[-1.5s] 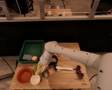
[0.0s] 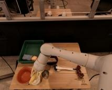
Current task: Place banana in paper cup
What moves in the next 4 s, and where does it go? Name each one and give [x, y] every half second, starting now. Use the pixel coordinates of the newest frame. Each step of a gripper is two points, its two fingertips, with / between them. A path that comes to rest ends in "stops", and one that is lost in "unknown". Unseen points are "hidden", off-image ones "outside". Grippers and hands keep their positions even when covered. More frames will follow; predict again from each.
yellow banana: [33, 79] [30, 80] [29, 81] [28, 83] [28, 83] [29, 83] [30, 82] [30, 82] [35, 80]
robot's right gripper: [33, 78]/[32, 78] [30, 80]/[29, 80] [29, 82]/[28, 81] [28, 84]/[27, 83] [28, 84]/[27, 84] [29, 84]/[28, 83] [32, 86]/[25, 81] [37, 86]/[24, 77] [38, 85]/[26, 75]

